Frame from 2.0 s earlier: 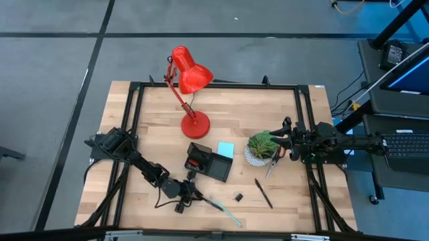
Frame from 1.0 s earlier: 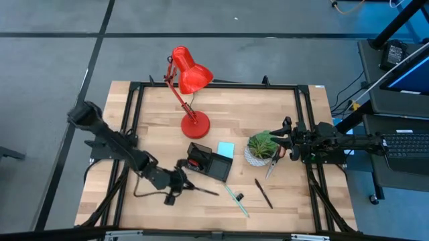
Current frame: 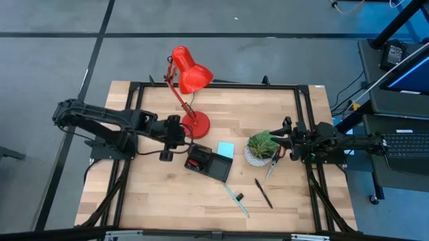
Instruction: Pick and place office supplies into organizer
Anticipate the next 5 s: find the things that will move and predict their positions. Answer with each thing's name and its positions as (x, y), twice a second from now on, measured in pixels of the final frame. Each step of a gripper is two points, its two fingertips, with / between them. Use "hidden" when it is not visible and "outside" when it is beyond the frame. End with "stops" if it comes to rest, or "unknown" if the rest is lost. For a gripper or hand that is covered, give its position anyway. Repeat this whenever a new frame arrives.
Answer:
black pen: (190, 144) (196, 147) stops
robot's left gripper: (184, 142)/(184, 144) (188, 145)/(187, 147) (191, 141)/(189, 144) (199, 145)/(197, 150) (198, 157)/(196, 160) (186, 154)/(185, 157) (181, 151)/(181, 154) stops
robot's right gripper: (271, 139)/(270, 133) (270, 139)/(270, 134) (270, 139)/(269, 134) (270, 139)/(269, 134) (277, 141)/(275, 136) (264, 147)/(261, 141) (244, 174)/(242, 167) (239, 194)/(237, 187) (241, 198)/(238, 192) stops

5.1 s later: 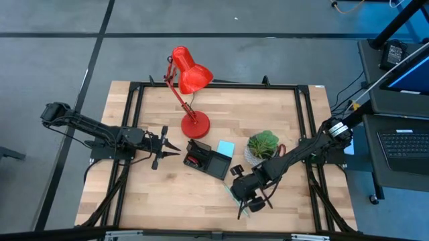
teal pencil: (237, 200) (237, 200) (237, 200) (236, 200) (236, 200) (233, 202) (227, 207) (220, 212) (216, 215) stops
robot's right gripper: (238, 197)/(235, 191) (239, 197)/(236, 191) (240, 199)/(237, 194) (240, 200)/(237, 195) (239, 198)/(238, 196) (238, 197)/(238, 197) (212, 176)/(212, 176) (202, 166)/(202, 166) stops

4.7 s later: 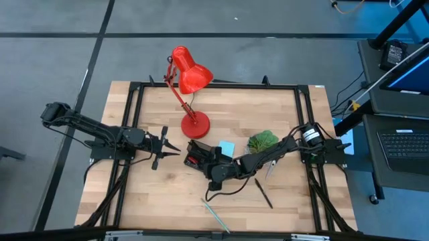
robot's right gripper: (201, 167)/(201, 165) (201, 168)/(201, 163) (216, 181)/(216, 174) (249, 185)/(254, 180) (255, 183)/(260, 179) (253, 185)/(258, 181) stops

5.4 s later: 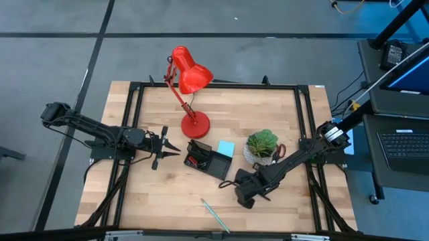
black pen: (257, 191) hidden hidden (198, 145) (198, 144) (198, 145) stops
robot's left gripper: (181, 152)/(180, 154) (181, 152)/(180, 154) (181, 152)/(180, 155) (180, 153)/(179, 156) (180, 153)/(179, 156) (180, 153)/(179, 156) (180, 153)/(179, 156) (179, 158)/(177, 163) (182, 178)/(178, 185) (196, 197)/(191, 204) (206, 201)/(202, 207)
robot's right gripper: (246, 187)/(246, 186) (218, 170)/(219, 168) (192, 146)/(193, 144) (193, 140)/(194, 139) (200, 142)/(200, 141) (199, 142)/(200, 140) (199, 143)/(200, 140) (205, 165)/(207, 157) (216, 184)/(218, 174) (218, 191)/(220, 180) (219, 197)/(220, 187)

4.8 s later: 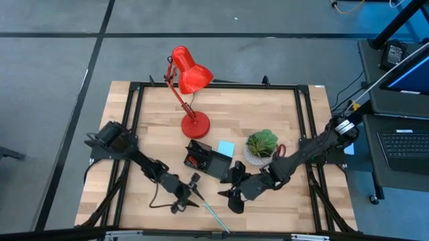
teal pencil: (215, 216) (215, 216) (215, 216) (215, 216) (216, 212) (213, 201) (203, 170) (192, 144) (190, 143) (196, 145) (197, 145)
robot's left gripper: (204, 201)/(199, 207) (206, 198)/(201, 204) (205, 198)/(201, 204) (204, 199)/(202, 202) (203, 200)/(203, 201) (200, 197)/(199, 197) (185, 162)/(185, 162) (174, 140)/(174, 140) (175, 138)/(175, 139) (185, 139)/(184, 140) (187, 138)/(185, 140)
robot's right gripper: (218, 194)/(221, 184) (220, 200)/(221, 189) (220, 200)/(221, 189) (220, 200)/(221, 189) (220, 200)/(221, 189) (220, 200)/(221, 189) (221, 202)/(222, 191) (232, 182)/(235, 172) (233, 182)/(236, 171) stops

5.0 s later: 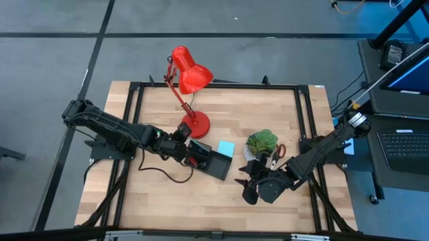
potted succulent plant: (259, 148) (259, 148) (259, 148) (259, 148) (259, 148) (259, 148) (259, 148) (259, 148) (256, 145) (252, 140) (250, 138)
robot's left gripper: (187, 138)/(185, 140) (187, 137)/(184, 141) (180, 135)/(178, 142) (177, 133)/(177, 139) (174, 137)/(174, 142) stops
robot's right gripper: (235, 180)/(239, 171) (235, 180)/(240, 171) (253, 182)/(261, 179) (287, 168)/(298, 168) (289, 161)/(300, 161) (283, 154)/(293, 155) (281, 154)/(290, 149) (277, 168)/(281, 163) (273, 162)/(273, 162) (265, 148)/(265, 148) (269, 148)/(269, 148)

